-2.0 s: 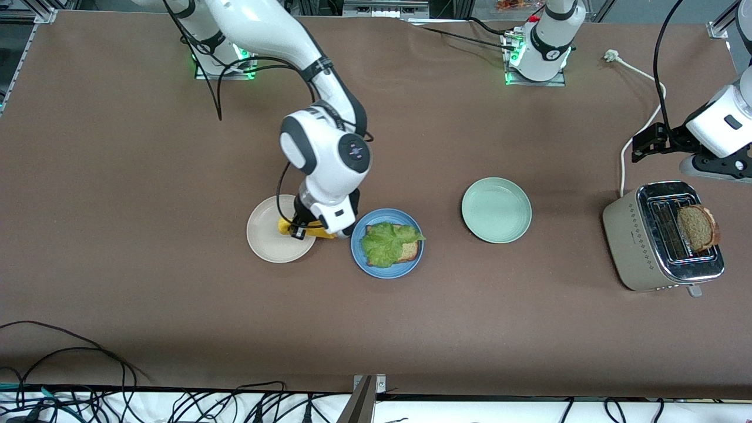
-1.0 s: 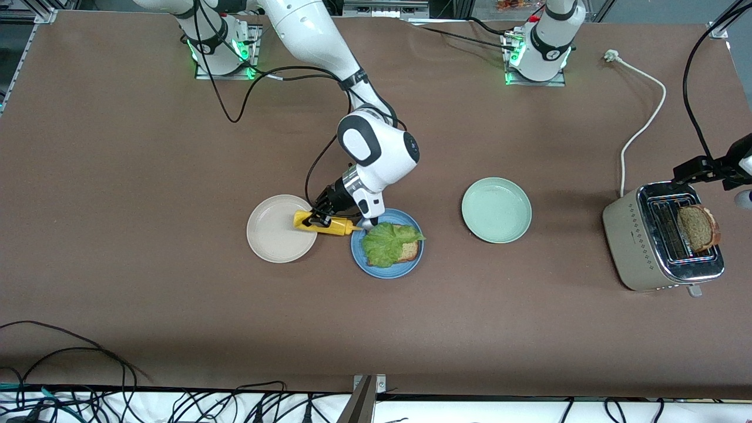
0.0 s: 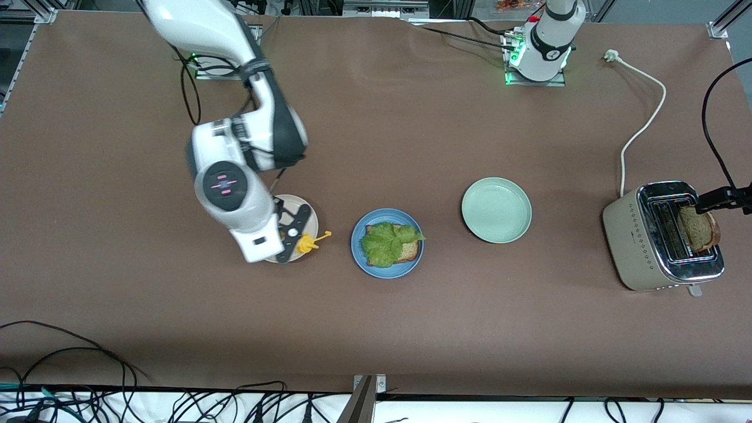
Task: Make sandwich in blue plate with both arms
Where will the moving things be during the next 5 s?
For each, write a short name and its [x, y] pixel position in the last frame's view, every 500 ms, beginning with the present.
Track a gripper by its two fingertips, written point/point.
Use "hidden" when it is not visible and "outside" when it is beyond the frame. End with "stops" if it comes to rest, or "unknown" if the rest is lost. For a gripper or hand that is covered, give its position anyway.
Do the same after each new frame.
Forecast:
yellow mustard bottle: [302, 243] [267, 248] [233, 249] [216, 248] [217, 247] stops
toasted bread slice: [698, 228] [698, 228] [698, 228] [698, 228] [697, 229] [701, 232] [701, 230] [689, 227] [677, 224] [624, 223] [552, 215]
robot's left gripper: [698, 210]/[741, 210] [688, 217]/[730, 217] [688, 221]/[727, 220] [691, 223]/[712, 222] [698, 224]/[703, 223] [710, 229]/[715, 229] [723, 227]/[727, 227] [728, 220]/[733, 220] [700, 211]/[705, 212] [644, 211]/[648, 213] [569, 203]/[572, 204]
robot's right gripper: [269, 237]/[273, 231] [254, 244]/[256, 237] [218, 249]/[218, 242] [220, 251]/[220, 244] [225, 250]/[225, 244] [229, 252]/[228, 243] [208, 268]/[207, 238] [155, 262]/[158, 229] [124, 248]/[143, 220] [117, 217]/[150, 201] [85, 172]/[125, 164]

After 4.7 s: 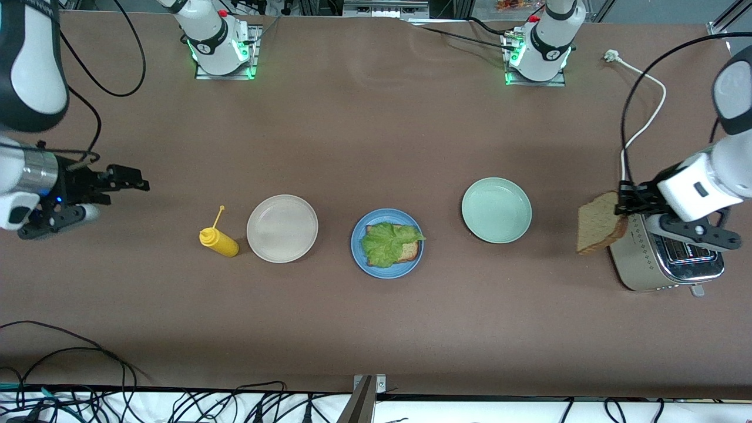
toasted bread slice: [602, 223] [524, 210] [458, 210] [419, 214] [399, 221] [395, 230] [391, 237] [393, 239] [405, 245] stops
robot's left gripper: [618, 210]/[622, 211] [535, 198]/[539, 199] [472, 202]/[475, 203] [435, 207]/[437, 209] [410, 215]/[413, 216] [403, 222]/[405, 223] [403, 231]/[406, 232] [402, 232]/[414, 236] [407, 237]/[431, 244] [419, 231]/[446, 239] [457, 218]/[490, 231]
robot's right gripper: [110, 201]/[146, 187] [71, 158]/[115, 153] [50, 148]/[98, 145] [45, 148]/[92, 145] [31, 143]/[79, 142] [41, 142]/[89, 142] stops

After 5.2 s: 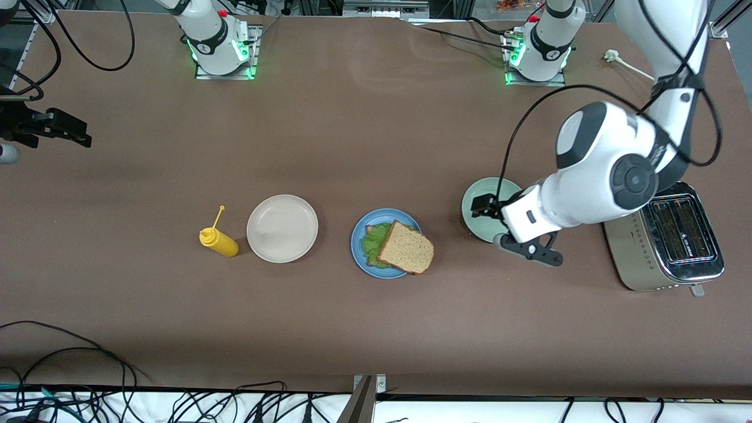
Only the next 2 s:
robot's left gripper: [475, 212]/[510, 225] [526, 202]/[566, 214] [583, 195]/[629, 202] [612, 167]/[660, 170] [630, 143]/[677, 146]

